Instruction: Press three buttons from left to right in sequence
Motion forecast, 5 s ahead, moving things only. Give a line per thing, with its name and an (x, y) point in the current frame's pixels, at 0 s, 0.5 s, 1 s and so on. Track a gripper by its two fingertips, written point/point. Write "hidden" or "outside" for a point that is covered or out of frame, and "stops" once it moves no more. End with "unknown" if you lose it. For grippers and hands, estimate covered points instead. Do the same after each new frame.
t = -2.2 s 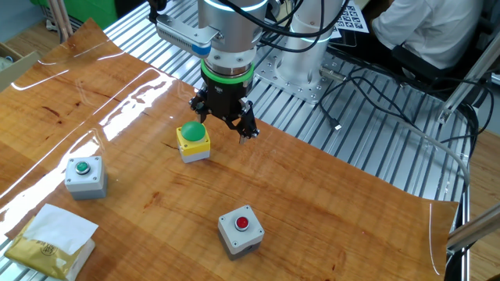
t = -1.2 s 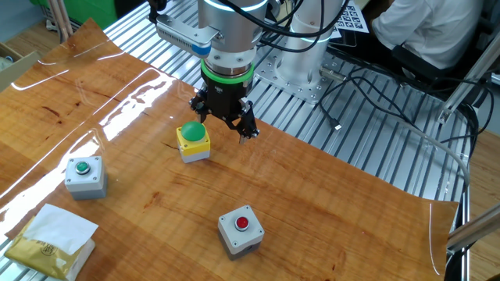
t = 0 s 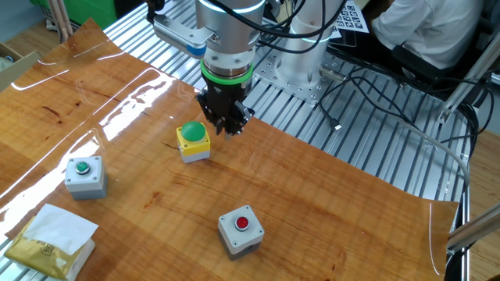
gripper: (230, 137)/(217, 129) (223, 133)/(223, 133) (210, 137)/(210, 137) (187, 146)/(187, 146) (165, 151)/(165, 151) (145, 155)/(145, 155) (136, 162)/(136, 162) stops

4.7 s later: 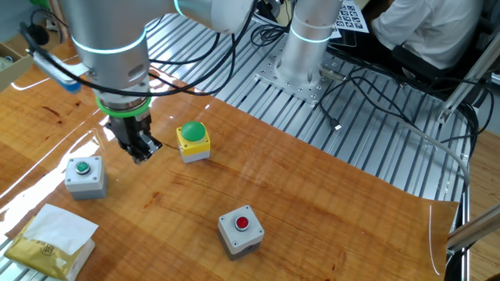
gripper: (139, 161)/(139, 161) (133, 163)/(133, 163) (113, 168)/(113, 168) (102, 173)/(95, 168) (87, 179)/(74, 170) (88, 178)/(75, 168) (87, 179)/(74, 170) (81, 174)/(81, 174) (81, 175)/(81, 175) (81, 173)/(79, 171) (90, 175)/(79, 164)

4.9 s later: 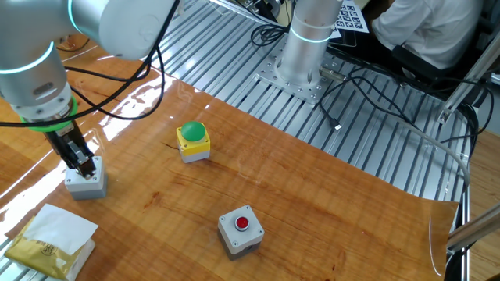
gripper: (87, 174)/(79, 165) (96, 177)/(82, 160) (96, 178)/(86, 167) (97, 181)/(83, 164) (98, 182)/(84, 166) (95, 182)/(85, 169) (98, 177)/(84, 160) (120, 159)/(106, 143) (131, 149)/(121, 139) stops

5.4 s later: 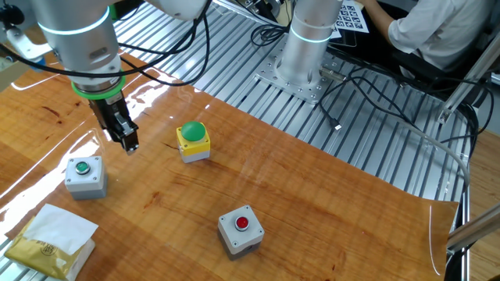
gripper: (129, 151)/(119, 140) (136, 149)/(128, 139) (163, 124)/(163, 124) (179, 117)/(179, 117) (188, 122)/(188, 122) (192, 125)/(192, 125) (191, 129)/(191, 129) (192, 129)/(192, 129) (198, 125)/(198, 125) (204, 124)/(204, 124) (205, 136)/(205, 136)

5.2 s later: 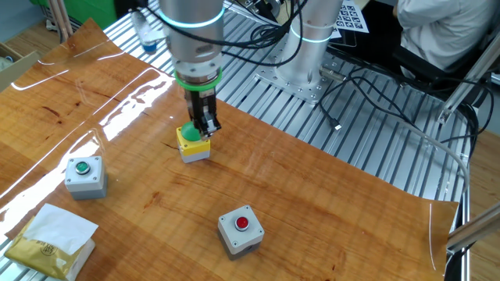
gripper: (204, 138)/(204, 138) (204, 137)/(204, 137) (203, 137)/(203, 137) (203, 137)/(203, 137) (204, 137)/(204, 137) (211, 158)/(211, 158) (220, 172)/(220, 172) (227, 187)/(227, 187) (227, 192)/(227, 192) stops

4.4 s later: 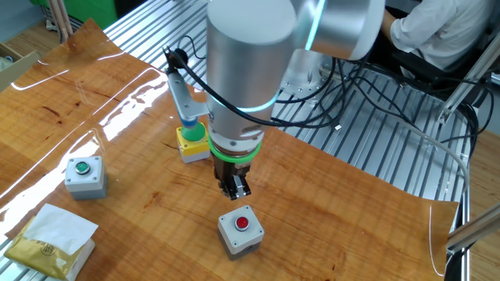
gripper: (227, 192)/(227, 192) (226, 191)/(226, 191) (231, 197)/(231, 197) (239, 209)/(237, 206) (244, 218)/(236, 200) (245, 222)/(233, 198) (245, 225)/(230, 194) (243, 222)/(228, 192) (243, 223)/(228, 193) stops

